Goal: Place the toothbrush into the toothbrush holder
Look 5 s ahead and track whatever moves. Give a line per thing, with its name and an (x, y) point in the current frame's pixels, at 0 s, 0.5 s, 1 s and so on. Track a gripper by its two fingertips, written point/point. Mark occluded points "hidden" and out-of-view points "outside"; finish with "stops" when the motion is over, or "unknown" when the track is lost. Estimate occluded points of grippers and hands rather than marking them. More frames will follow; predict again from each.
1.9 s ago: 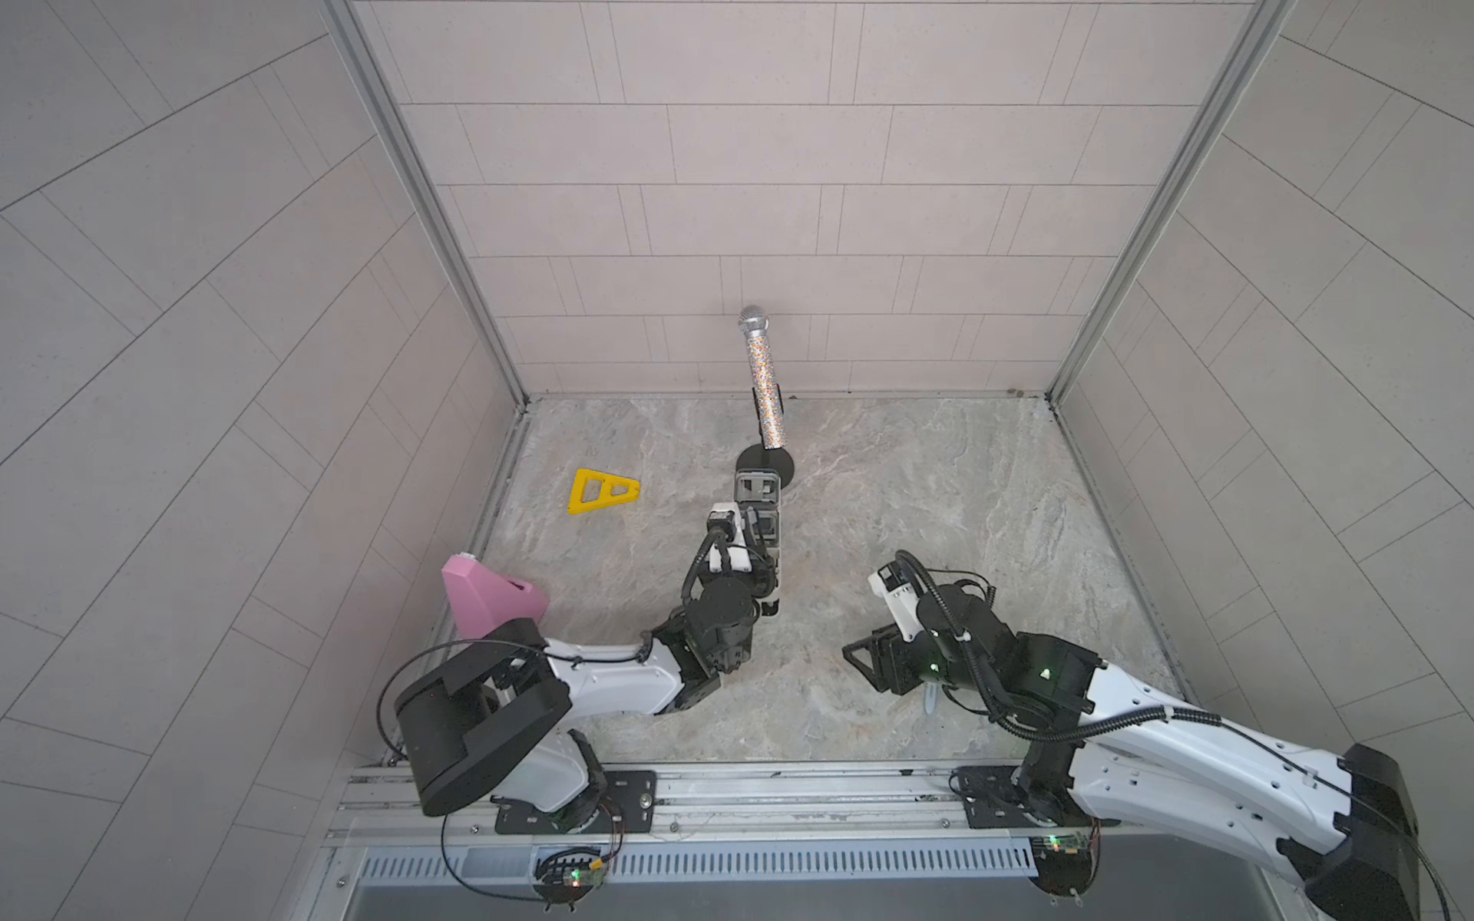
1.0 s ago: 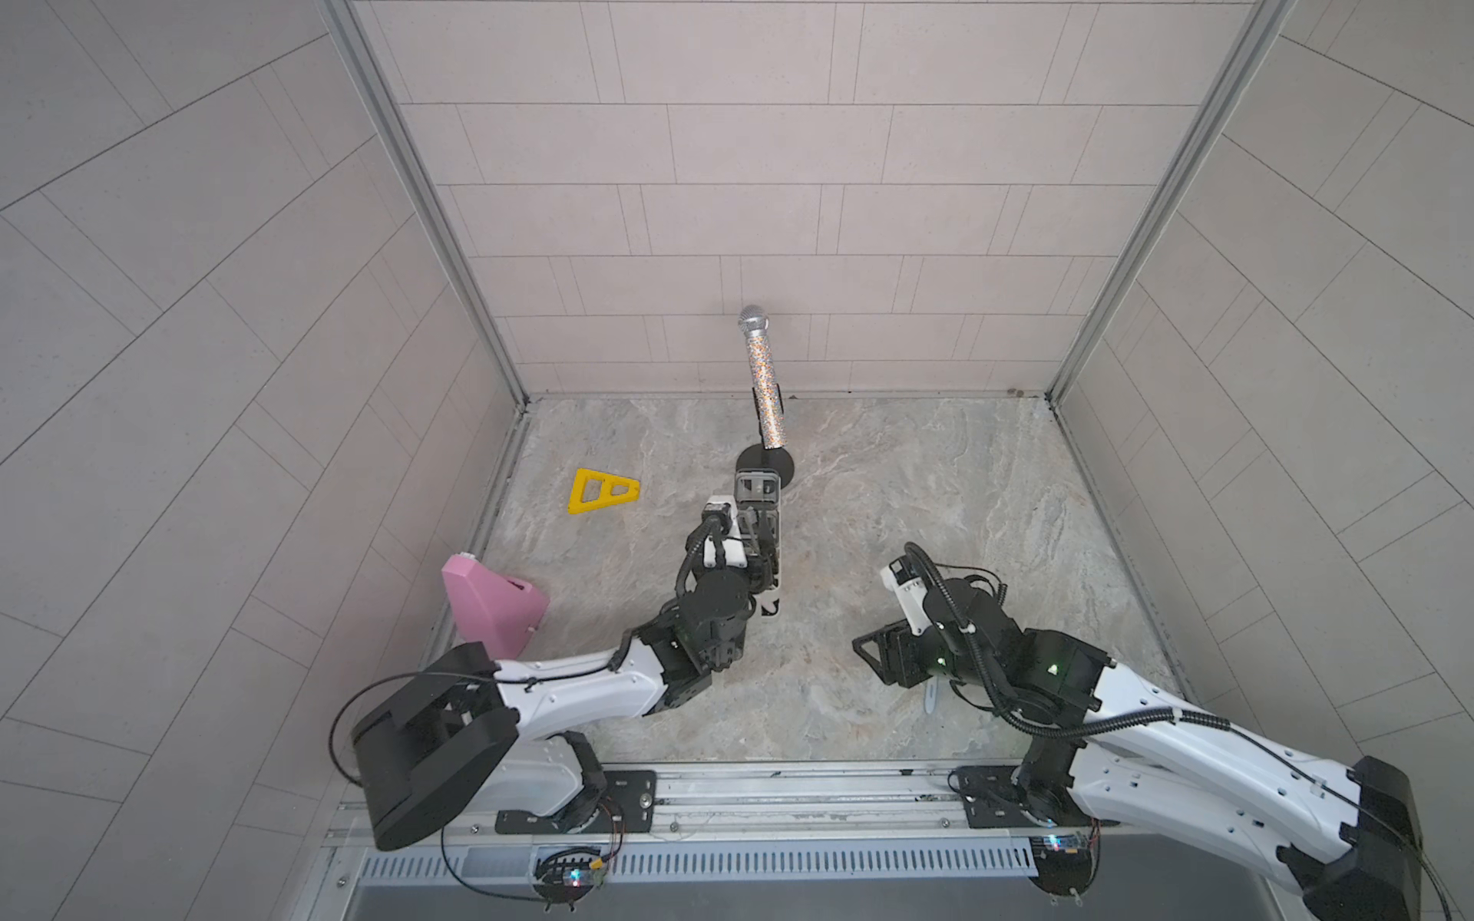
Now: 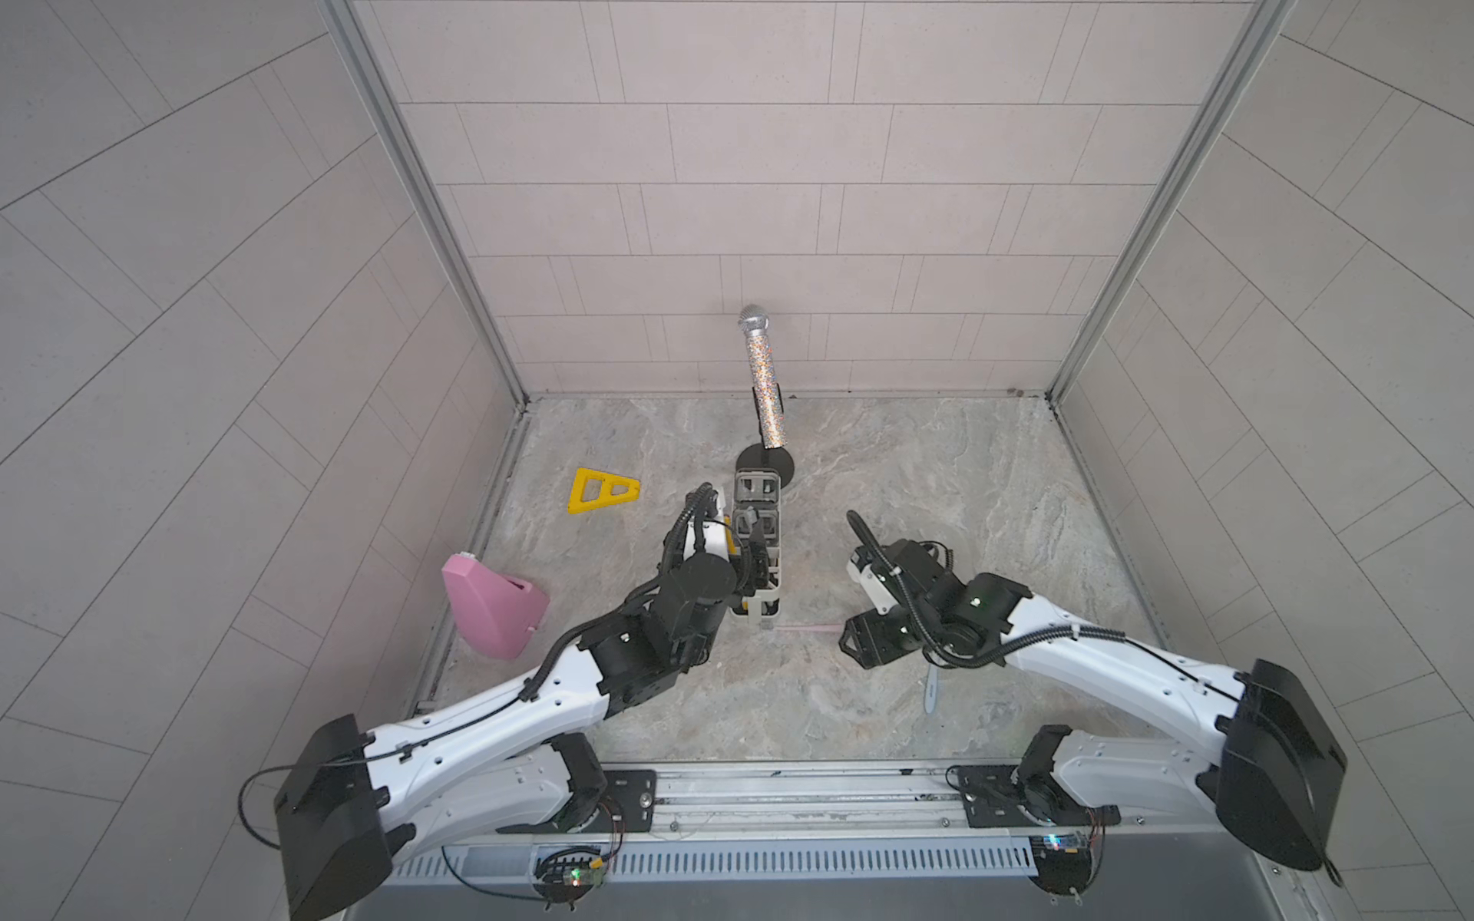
pink toothbrush: (843, 631) (821, 629) (814, 627) (813, 629) (809, 629) (820, 647) (830, 645) (838, 643) (843, 649) stops
left gripper: (712, 525)/(758, 536) (695, 531)/(738, 539) (686, 536)/(728, 546) (684, 536)/(726, 544) (680, 534)/(722, 541) (681, 536)/(725, 543) (678, 538)/(722, 547) (674, 539)/(716, 548) (670, 539)/(711, 548) (667, 537)/(708, 546) (679, 539)/(723, 548)
right gripper: (841, 638)/(864, 668) (805, 628)/(825, 655) (807, 635)/(825, 661) (817, 640)/(835, 665) (805, 634)/(822, 657) (812, 661)/(830, 688) (809, 651)/(829, 679) (819, 651)/(837, 677) (829, 652)/(843, 677) (832, 654)/(843, 675) (836, 663)/(845, 682)

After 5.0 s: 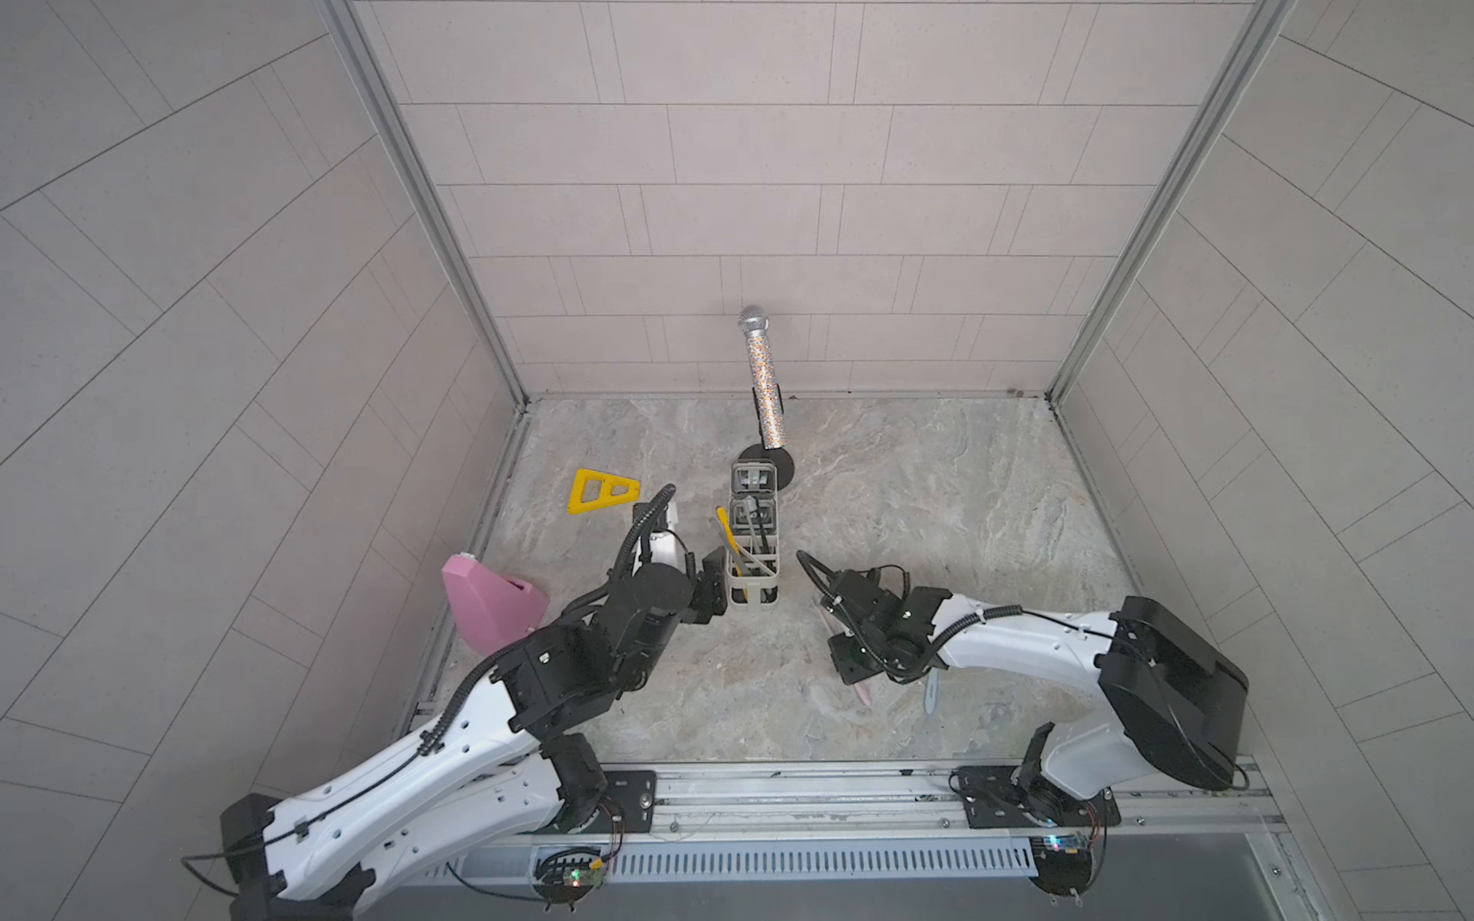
pink toothbrush: (845, 656) (838, 638) (818, 603) (807, 590) (798, 594) (792, 592) (765, 525) (773, 527) (773, 529) stops
left gripper: (679, 539)/(723, 548) (719, 539)/(758, 550) (769, 550)/(804, 562) (786, 559)/(813, 567) (789, 566)/(805, 568) (784, 561)/(799, 563) (762, 516)/(774, 518) (771, 523)/(782, 525) stops
right gripper: (836, 663)/(845, 682) (838, 649)/(850, 670) (815, 615)/(827, 624) (805, 604)/(816, 613) (799, 607)/(813, 621) (796, 613)/(825, 642) (818, 624)/(854, 663) (831, 636)/(867, 675) stops

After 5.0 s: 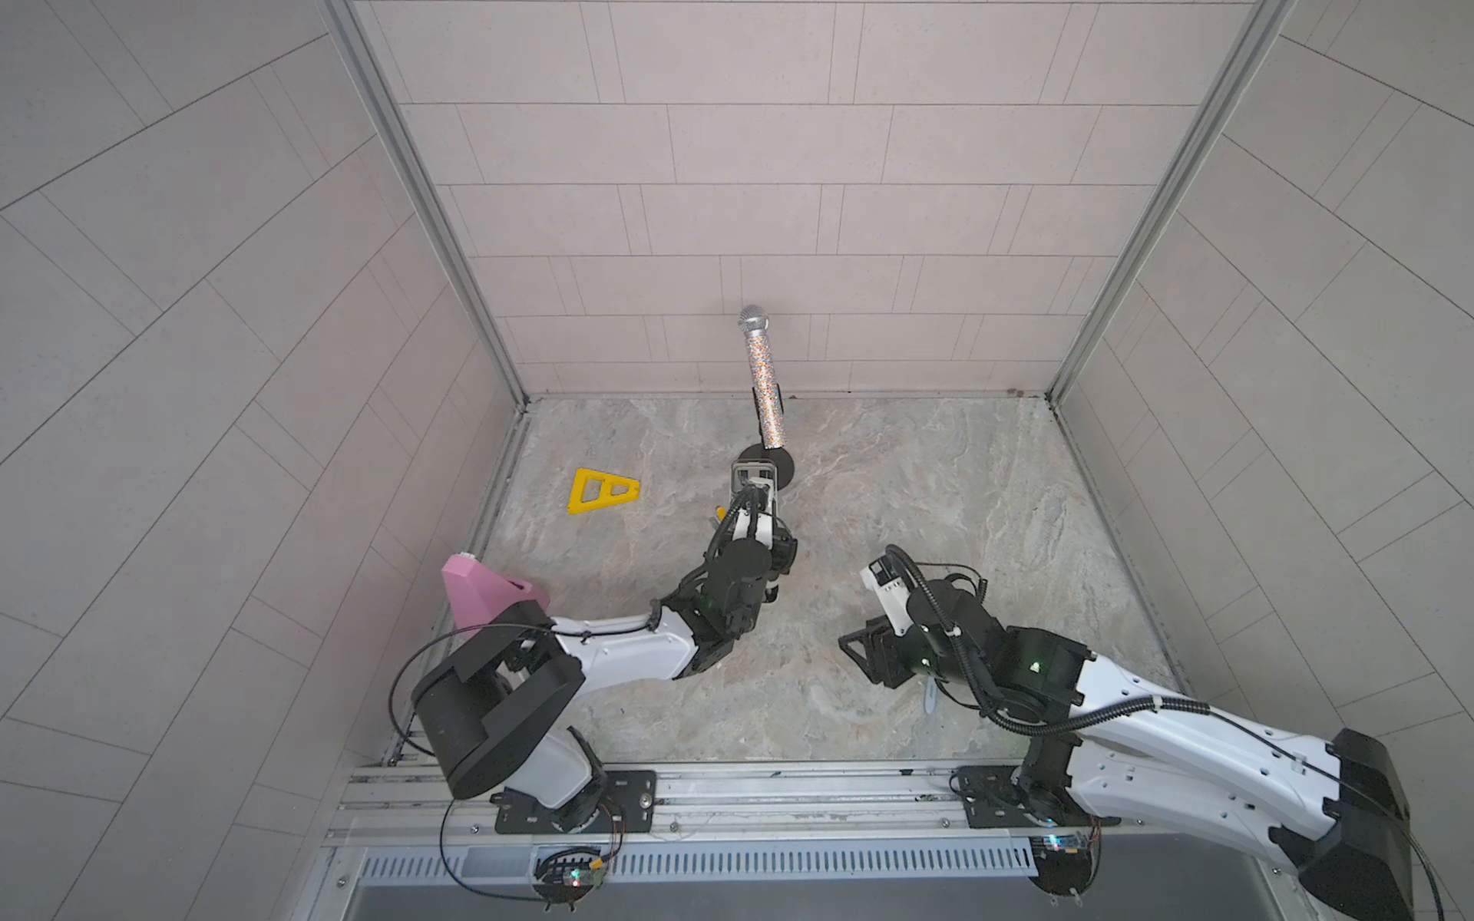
light blue toothbrush: (933, 672) (933, 672) (933, 672) (933, 672) (933, 672) (933, 672) (930, 671) (919, 664) (884, 647) (866, 619) (854, 624)
left gripper: (771, 530)/(783, 532) (771, 530)/(783, 532) (765, 525)/(786, 528) (755, 517)/(789, 519) (738, 507)/(787, 510) (724, 518)/(769, 525) (711, 528)/(755, 538) (708, 532)/(750, 543) (742, 536)/(778, 548) (806, 560)/(841, 564) (836, 564)/(868, 571)
right gripper: (838, 640)/(873, 682) (838, 640)/(873, 682) (842, 639)/(877, 679) (846, 635)/(880, 675) (855, 631)/(888, 672) (896, 634)/(912, 672) (925, 636)/(927, 671) (907, 639)/(911, 665) (875, 642)/(882, 659) (861, 622)/(871, 633) (845, 626)/(857, 638)

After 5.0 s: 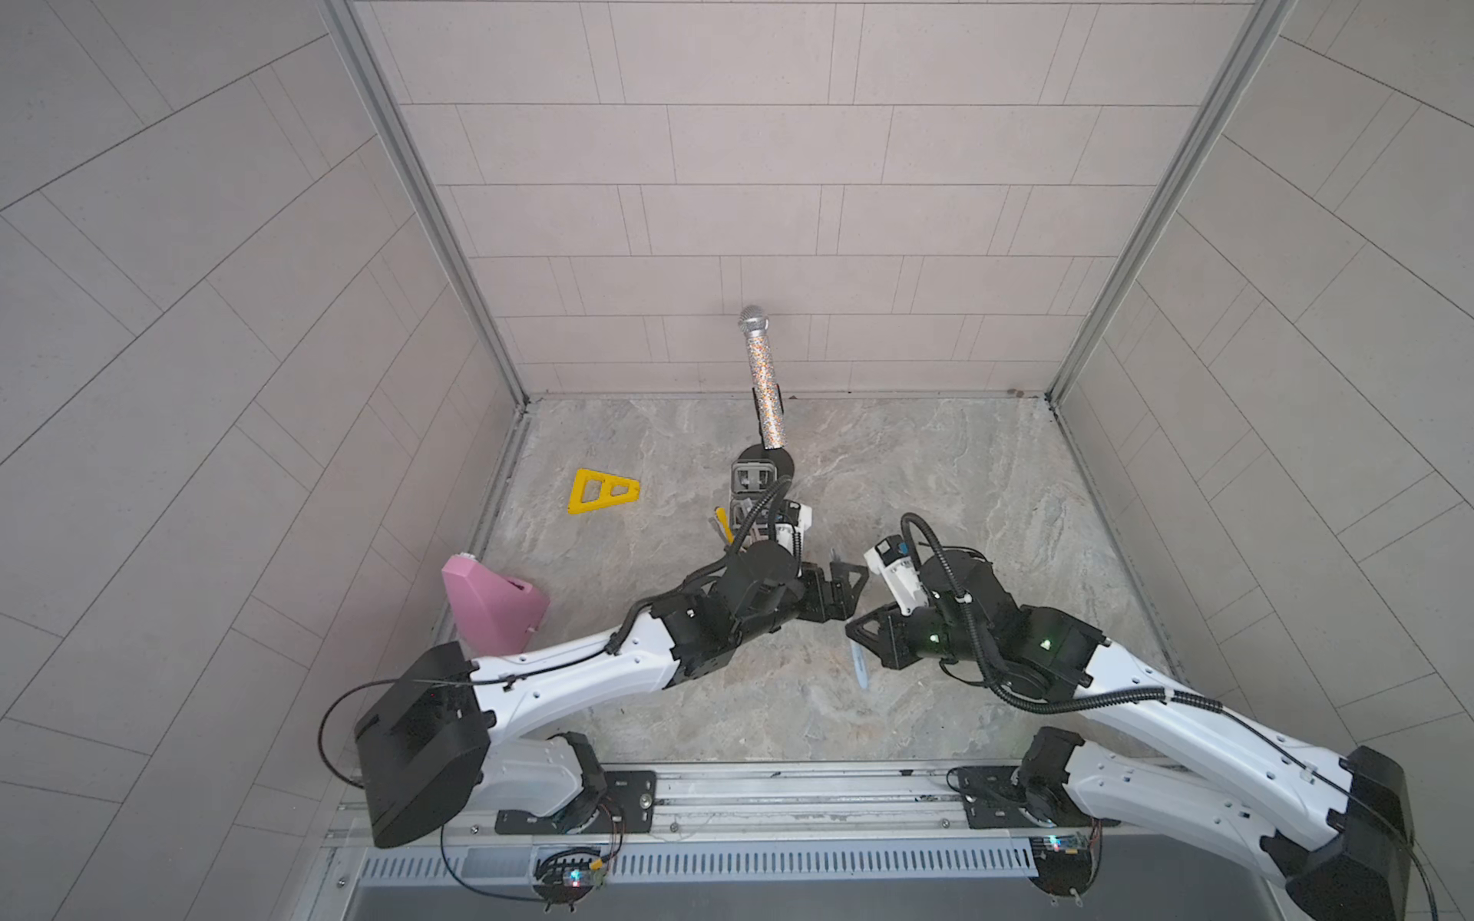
light blue toothbrush: (854, 624) (847, 632) (834, 629) (753, 520) (751, 511) (751, 511) (747, 510) (734, 510) (740, 526) (743, 540) (744, 543)
left gripper: (836, 564)/(868, 571) (838, 564)/(852, 566) (827, 562)/(838, 564) (746, 509)/(758, 511) (746, 504)/(758, 507) (746, 504)/(758, 507) (742, 503)/(754, 506) (729, 502)/(741, 505) (735, 517)/(746, 519) (737, 531)/(748, 534) (736, 534)/(750, 536)
right gripper: (845, 626)/(857, 638) (841, 633)/(878, 668) stops

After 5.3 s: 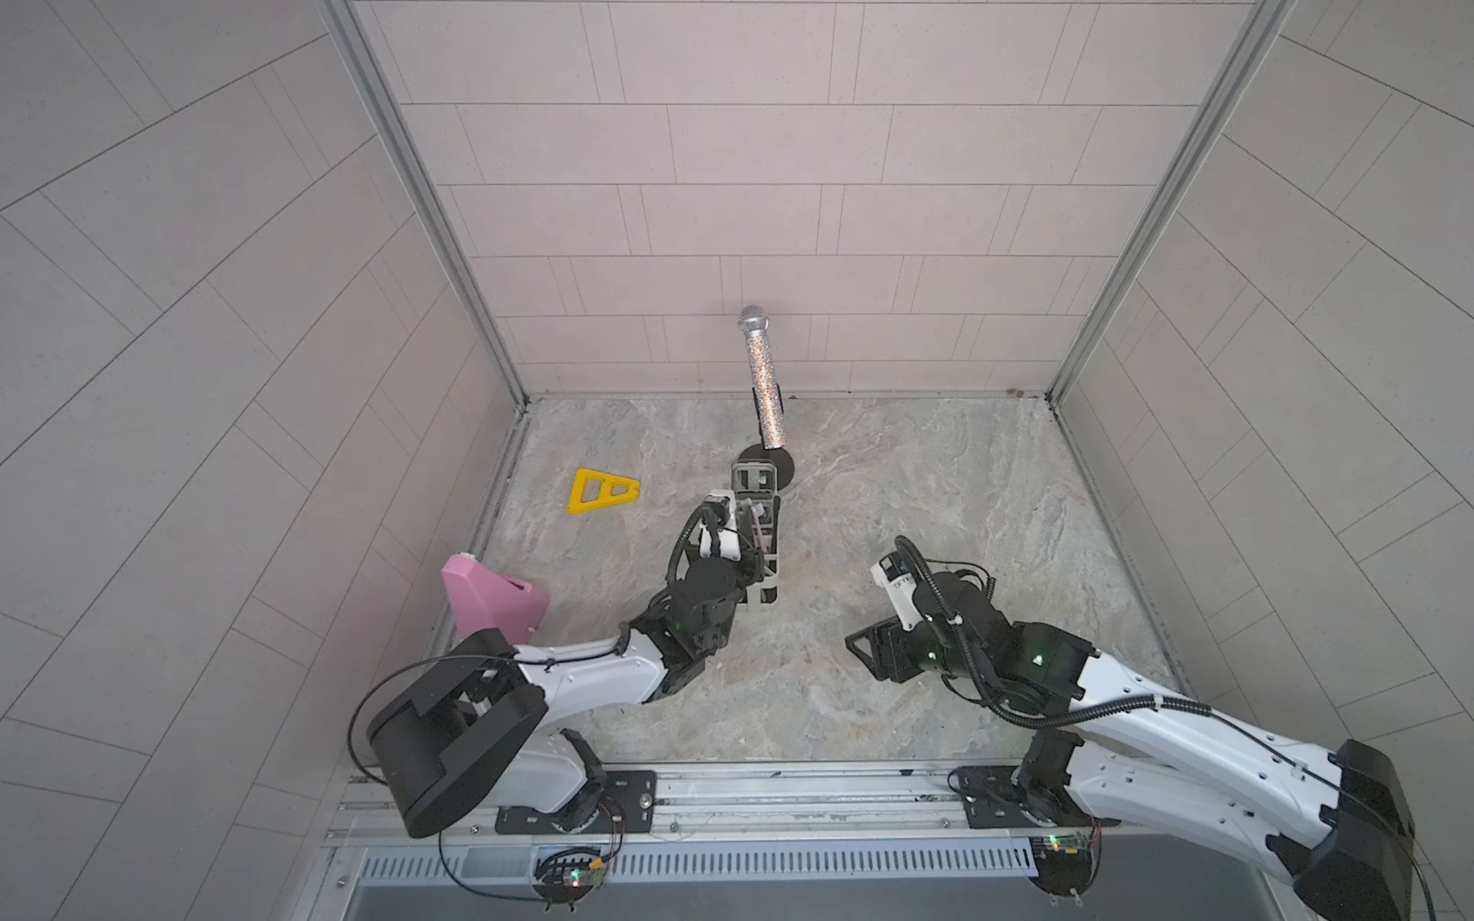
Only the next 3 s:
left gripper: (735, 534)/(751, 536) (718, 526)/(755, 528) (667, 518)/(717, 519) (610, 527)/(660, 527) (606, 540)/(652, 541) (595, 536)/(639, 537) (599, 530)/(643, 530)
right gripper: (845, 640)/(880, 679) (846, 639)/(881, 678) (892, 602)/(915, 639) (962, 546)/(966, 580) (970, 535)/(967, 569) (957, 523)/(952, 560) (949, 522)/(944, 560)

